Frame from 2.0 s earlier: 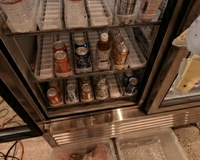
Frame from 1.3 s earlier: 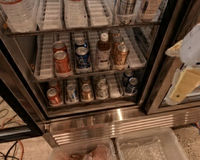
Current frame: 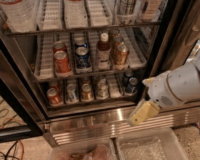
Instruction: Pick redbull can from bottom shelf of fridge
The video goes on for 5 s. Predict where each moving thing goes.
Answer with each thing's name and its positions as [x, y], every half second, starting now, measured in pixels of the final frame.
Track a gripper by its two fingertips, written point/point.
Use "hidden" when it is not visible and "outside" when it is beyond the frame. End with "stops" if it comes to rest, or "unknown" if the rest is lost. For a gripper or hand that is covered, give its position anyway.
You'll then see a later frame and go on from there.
robot gripper with yellow fingers: [129, 123]/[142, 82] [127, 123]/[141, 83] [114, 130]/[130, 91] [101, 136]/[119, 100] [93, 137]/[114, 104] [92, 138]/[114, 105] [89, 135]/[113, 106] [80, 126]/[105, 101] [71, 118]/[96, 96] [68, 121]/[93, 100] [65, 125]/[90, 104]

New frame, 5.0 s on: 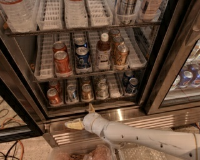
robot gripper with yellow fingers: [65, 125]/[90, 104] [56, 128]/[83, 105] [52, 124]/[80, 103] [53, 124]/[81, 103] [55, 121]/[82, 100] [55, 118]/[82, 97] [52, 113]/[80, 94] [53, 111]/[79, 93] [57, 107]/[77, 93] [61, 104]/[81, 93] [64, 101]/[82, 93]

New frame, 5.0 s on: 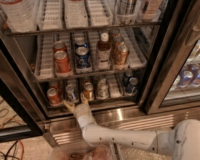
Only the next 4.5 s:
silver and blue Red Bull can: [71, 93] [71, 93] [71, 93] [71, 93] [70, 93] [68, 91] [67, 88] [71, 94] [76, 95] [83, 94]
robot gripper with yellow fingers: [64, 101]/[82, 93] [62, 99]/[81, 91] [63, 97]/[79, 90] [65, 95]/[76, 91] [63, 94]/[75, 90] [62, 93]/[74, 88] [61, 91]/[72, 85] [65, 98]/[76, 90] [70, 100]/[81, 92] [75, 99]/[87, 93]

